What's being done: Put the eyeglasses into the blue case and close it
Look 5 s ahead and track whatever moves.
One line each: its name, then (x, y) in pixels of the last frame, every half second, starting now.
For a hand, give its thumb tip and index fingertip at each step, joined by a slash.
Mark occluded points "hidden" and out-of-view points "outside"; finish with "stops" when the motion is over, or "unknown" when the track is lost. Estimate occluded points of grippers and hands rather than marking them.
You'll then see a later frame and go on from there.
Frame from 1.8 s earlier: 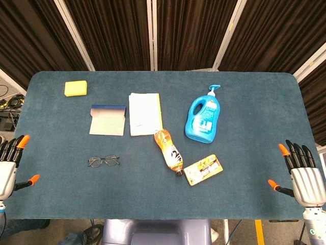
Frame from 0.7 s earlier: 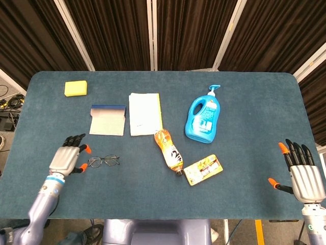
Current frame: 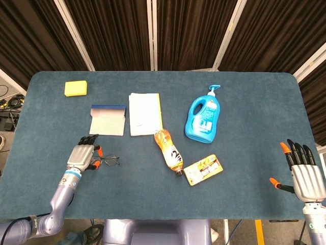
thin-framed eyeglasses: (104, 161) (104, 161) (103, 161) (102, 152) (105, 133) (107, 123) (110, 119) stops
left robot hand: (99, 161)/(101, 156) (102, 161)/(103, 158) (102, 159)/(103, 157) (102, 148)/(103, 148) (104, 129)/(105, 129) (107, 119)/(108, 119) (110, 115)/(110, 114) (110, 114)/(111, 105) (107, 116)/(111, 102) (106, 126)/(111, 121) (111, 133)/(118, 128)
right robot hand: (270, 178)/(281, 143) (270, 178)/(281, 143) (270, 178)/(281, 143) (270, 178)/(280, 143) (272, 177)/(282, 142) (275, 175)/(288, 140) (277, 174)/(290, 140) (277, 174)/(290, 140) (274, 175)/(286, 140) stops

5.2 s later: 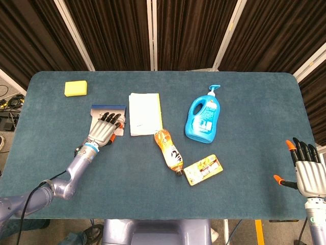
thin-framed eyeglasses: (112, 120) (110, 119) (109, 118) (109, 118) (109, 116) (109, 114) stops
left robot hand: (114, 134)/(121, 128) (115, 131)/(121, 125) (109, 126)/(114, 120) (103, 126)/(109, 120) (105, 122)/(110, 116) (105, 119)/(110, 114) (106, 120)/(111, 114) (103, 136)/(107, 120) (103, 137)/(106, 122) (108, 136)/(111, 122) (108, 136)/(112, 121)

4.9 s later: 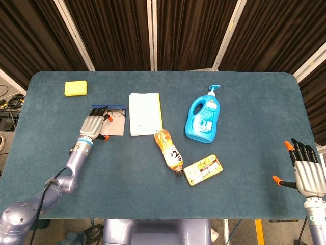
thin-framed eyeglasses: (110, 113) (110, 113) (110, 113) (110, 110) (110, 110) (110, 111) (108, 118) (103, 127) (99, 131) hidden hidden
blue glasses case: (108, 120) (108, 120) (108, 120) (108, 114) (108, 112) (109, 113) (108, 118) (102, 126) (100, 132) (103, 134) (104, 135)
left robot hand: (108, 136)/(112, 121) (108, 136)/(112, 121) (108, 135)/(112, 121) (106, 126)/(111, 119) (106, 123)/(111, 118) (108, 123)/(112, 120) (105, 123)/(108, 121) (98, 128)/(101, 127) (94, 132)/(97, 132) (101, 131)/(104, 131) (106, 130)/(111, 116)

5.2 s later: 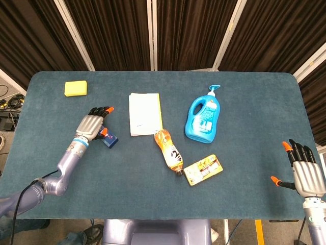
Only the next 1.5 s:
left robot hand: (106, 129)/(114, 108) (99, 141)/(110, 110) (100, 144)/(110, 117) (102, 143)/(107, 130)

